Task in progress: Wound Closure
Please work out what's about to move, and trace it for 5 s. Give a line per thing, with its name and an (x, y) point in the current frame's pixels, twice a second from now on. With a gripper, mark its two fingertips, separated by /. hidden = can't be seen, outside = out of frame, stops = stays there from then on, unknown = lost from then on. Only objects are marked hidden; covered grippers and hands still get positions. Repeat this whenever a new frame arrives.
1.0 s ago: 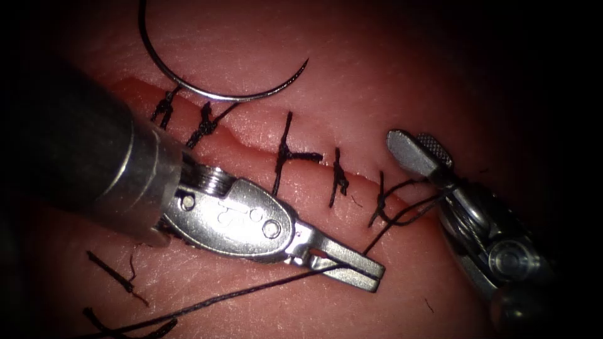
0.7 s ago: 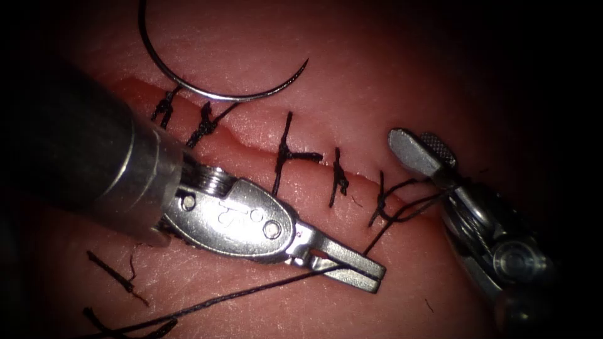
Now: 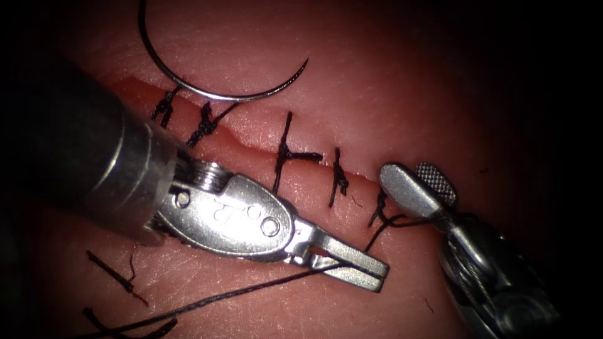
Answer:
black suture thread: (322, 270) (322, 273) (330, 280) (337, 286) (337, 288) (329, 278) (289, 211) (273, 127) (259, 94) (273, 89) (275, 91)
left gripper: (385, 271)/(380, 284) (383, 276)/(378, 289) (390, 283)/(383, 298) (394, 289)/(387, 303) (393, 291)/(386, 305) (388, 284)/(382, 298) (380, 218)/(375, 232) (377, 125)/(373, 140) (384, 34)/(383, 46) outside outside
right gripper: (383, 167)/(421, 165) (385, 200)/(423, 197) (410, 170)/(420, 171) (401, 147)/(408, 149) (397, 141)/(403, 141) (403, 148)/(409, 146) (411, 147)/(416, 145) (417, 147)/(423, 142) (400, 180)/(407, 170) (388, 213)/(395, 201) (381, 225)/(386, 214)

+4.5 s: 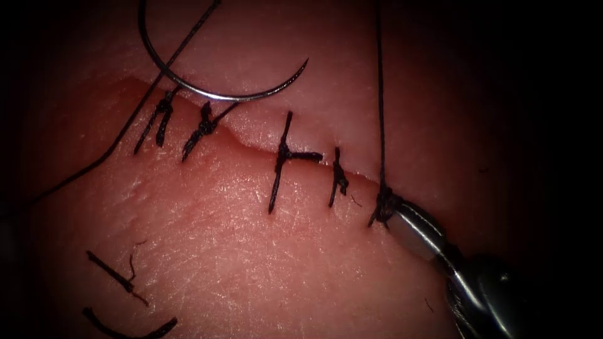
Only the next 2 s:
right gripper: (388, 213)/(395, 201) (381, 225)/(386, 214) (373, 237)/(377, 228) (365, 249)/(368, 240) (357, 256)/(360, 247)

